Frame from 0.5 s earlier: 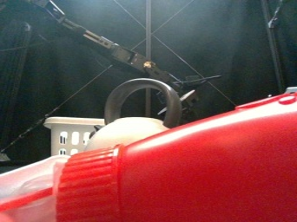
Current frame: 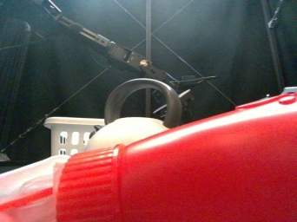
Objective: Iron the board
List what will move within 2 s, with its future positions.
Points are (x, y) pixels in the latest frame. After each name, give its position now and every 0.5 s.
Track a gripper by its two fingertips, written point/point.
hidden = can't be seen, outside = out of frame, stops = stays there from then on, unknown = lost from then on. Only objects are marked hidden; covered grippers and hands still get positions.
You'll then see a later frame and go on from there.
black robot gripper: (189, 136)/(199, 131) (209, 131)/(220, 123) (214, 130)/(226, 122) (216, 131)/(227, 123) (217, 131)/(228, 124)

